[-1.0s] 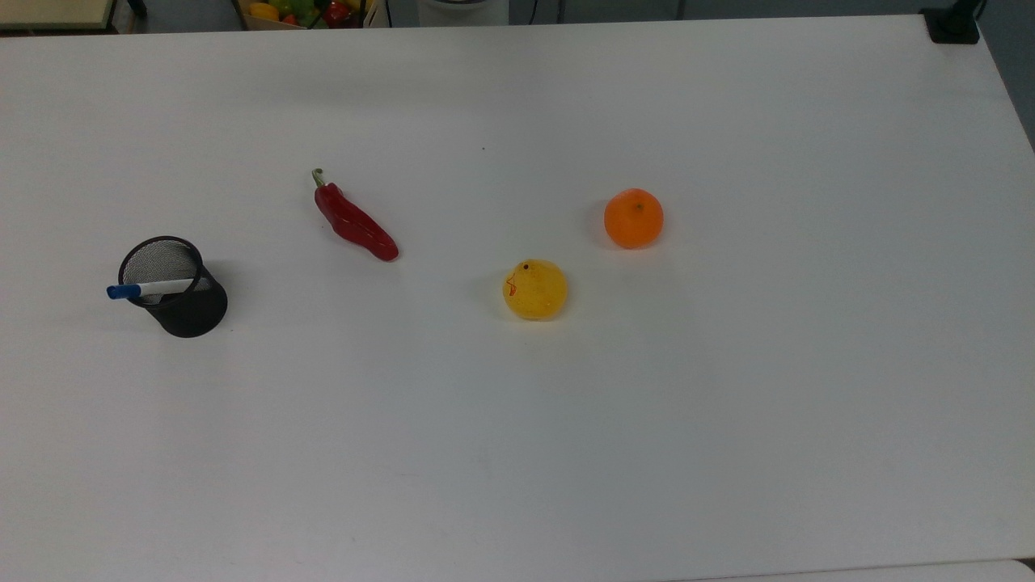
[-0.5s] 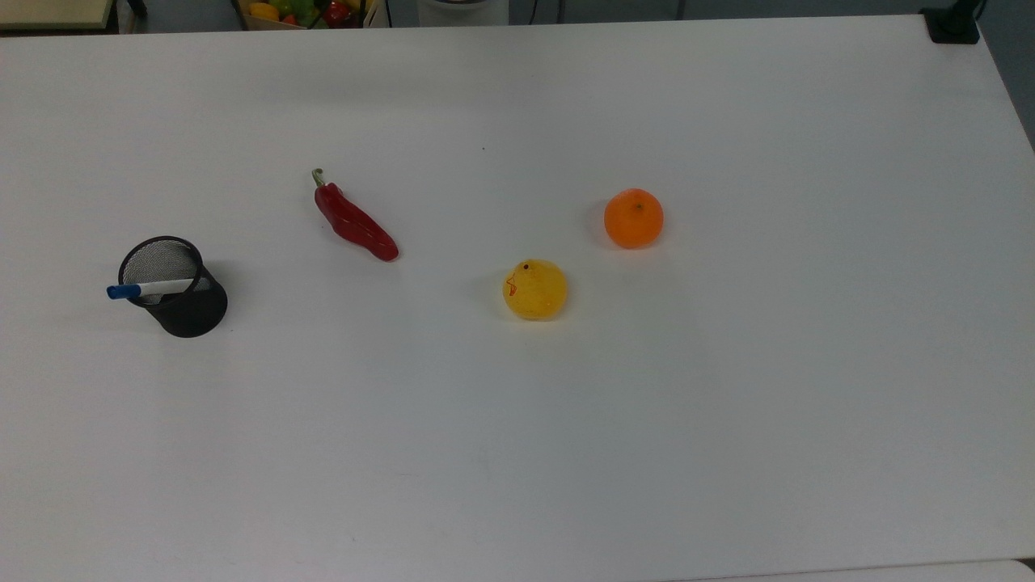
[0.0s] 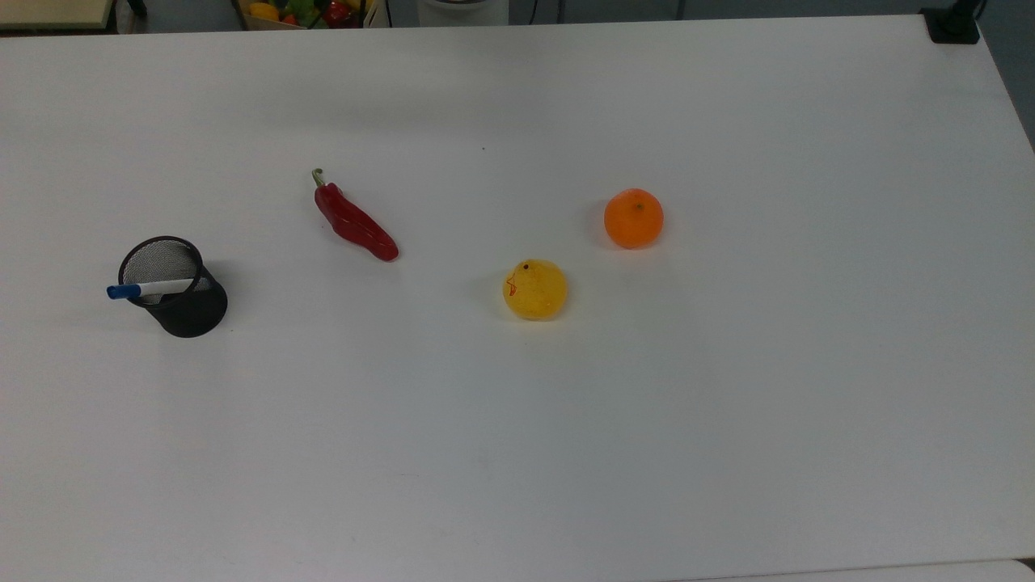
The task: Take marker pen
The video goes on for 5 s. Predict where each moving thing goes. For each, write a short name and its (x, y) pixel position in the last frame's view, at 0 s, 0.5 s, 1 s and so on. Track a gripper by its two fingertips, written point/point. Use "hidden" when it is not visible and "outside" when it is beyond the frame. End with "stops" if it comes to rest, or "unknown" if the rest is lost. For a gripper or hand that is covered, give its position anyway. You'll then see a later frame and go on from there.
white marker pen with blue cap: (157, 288) (157, 288) (157, 288) (157, 288) (157, 288) (155, 289) (137, 282) (90, 231) (186, 158) (318, 145) (374, 122)
gripper: outside/(278, 5) (126, 77)/(191, 100) (83, 196)/(135, 229) (87, 241)/(135, 276) (96, 270)/(139, 298) (107, 296)/(130, 310) (72, 290)/(83, 297) (6, 225)/(16, 233) (102, 163)/(112, 168) (265, 166)/(278, 169) (344, 153)/(359, 154)

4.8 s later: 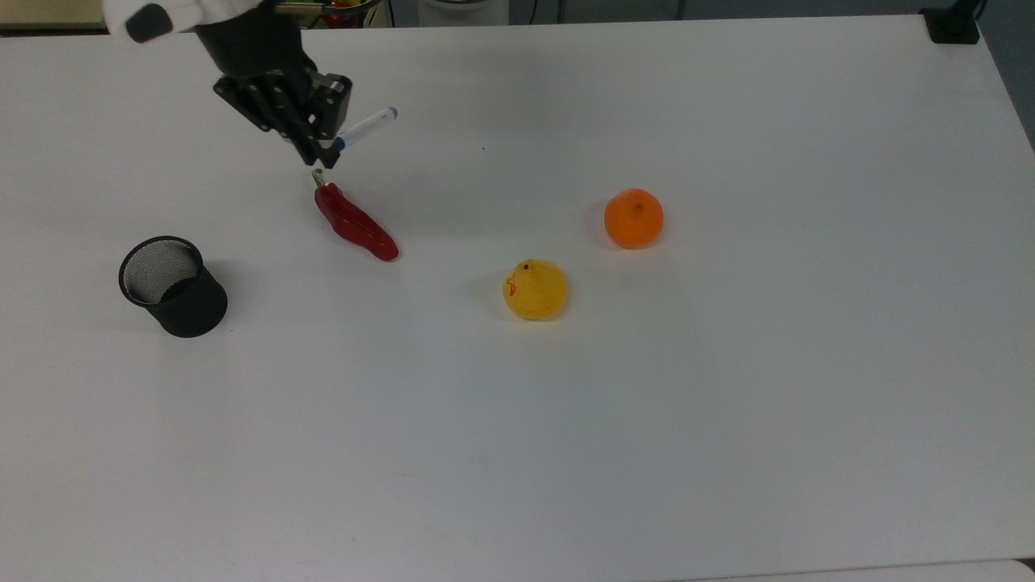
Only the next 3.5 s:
white marker pen with blue cap: (362, 129) (390, 112) hidden hidden hidden hidden (459, 190) (463, 188)
gripper: (316, 159)/(330, 161) (380, 146)/(395, 145) (425, 175)/(439, 174) (437, 199)/(451, 198) (448, 224)/(460, 222) (446, 227)/(461, 225) (431, 228)/(474, 223) (368, 189)/(443, 185)

